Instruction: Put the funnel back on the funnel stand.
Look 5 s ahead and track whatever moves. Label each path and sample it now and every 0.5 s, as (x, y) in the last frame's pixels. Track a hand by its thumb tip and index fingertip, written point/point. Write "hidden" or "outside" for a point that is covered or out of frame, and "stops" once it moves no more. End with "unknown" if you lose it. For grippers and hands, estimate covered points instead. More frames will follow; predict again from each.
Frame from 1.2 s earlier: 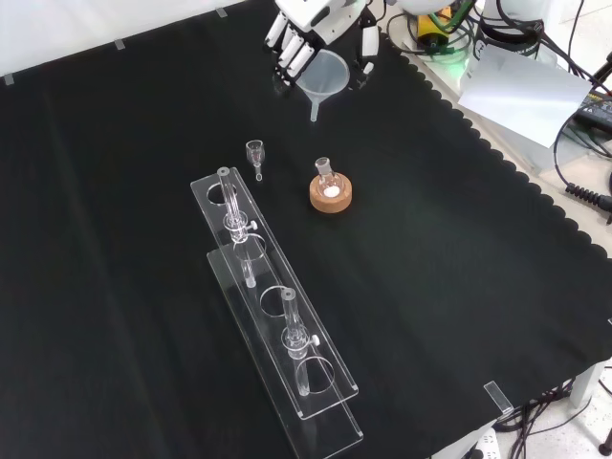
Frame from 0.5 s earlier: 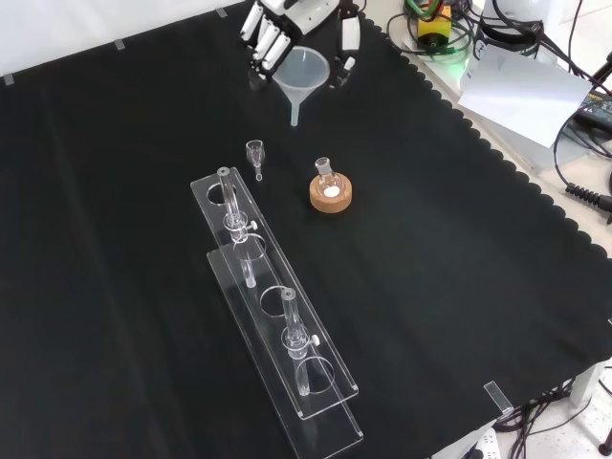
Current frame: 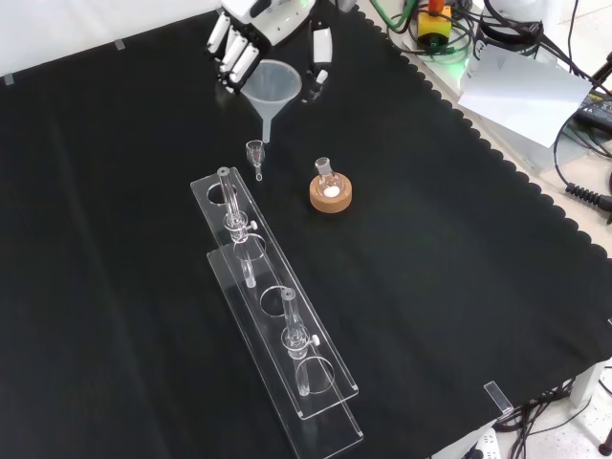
translucent plastic funnel: (271, 91) (247, 113) (235, 122) (224, 133) (216, 147) (216, 153) (214, 158) (213, 172) (214, 179) stops
white five-fingered robot hand: (305, 100)/(225, 101) (282, 122)/(200, 125) (271, 132)/(188, 135) (260, 143)/(176, 146) (251, 158)/(169, 162) (250, 161)/(170, 169) (247, 166)/(169, 175) (247, 170)/(166, 182) (253, 167)/(167, 179) (271, 140)/(184, 143) (297, 99)/(209, 91)

